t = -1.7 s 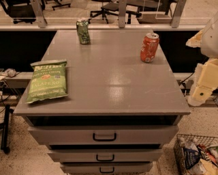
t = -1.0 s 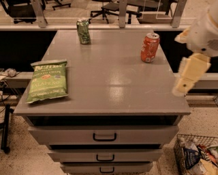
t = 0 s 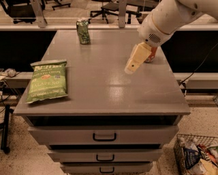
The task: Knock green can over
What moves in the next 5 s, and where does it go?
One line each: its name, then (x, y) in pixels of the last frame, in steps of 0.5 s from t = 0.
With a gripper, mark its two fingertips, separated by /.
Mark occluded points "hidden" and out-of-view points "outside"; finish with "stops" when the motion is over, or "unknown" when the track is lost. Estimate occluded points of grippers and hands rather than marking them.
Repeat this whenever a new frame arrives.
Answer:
green can: (83, 31) (83, 31) (83, 31) (83, 31) (83, 31) (83, 31) (83, 31) (82, 31) (79, 31) (81, 30) (86, 28)
robot gripper: (128, 71)/(138, 30) (119, 67)/(134, 31) (109, 59)/(127, 31) (99, 52)/(118, 30) (91, 47)/(108, 28) (82, 42)/(99, 26) (75, 39)/(91, 25) (70, 37)/(83, 26) (68, 35)/(76, 27) (71, 33)/(77, 27) (77, 32)/(82, 26)

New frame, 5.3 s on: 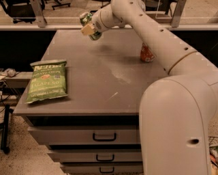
green can: (91, 26) (94, 32) (97, 38) (99, 43) (98, 47) (97, 48) (95, 49) (94, 52) (91, 58) stops
robot gripper: (82, 32)/(86, 26) (86, 39)/(90, 32) (91, 46)/(94, 38) (93, 52)/(96, 44) (93, 56)/(95, 48) (91, 57)/(94, 49) (90, 58)/(93, 50) (89, 61)/(92, 51) (90, 63)/(91, 49) (96, 58)/(100, 40) (102, 52)/(110, 31)

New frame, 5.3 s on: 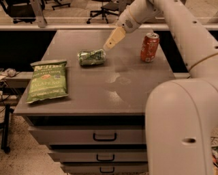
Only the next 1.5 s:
robot gripper: (106, 48)/(116, 25) (122, 44)/(135, 19) (140, 42)/(162, 13) (153, 41)/(182, 8)

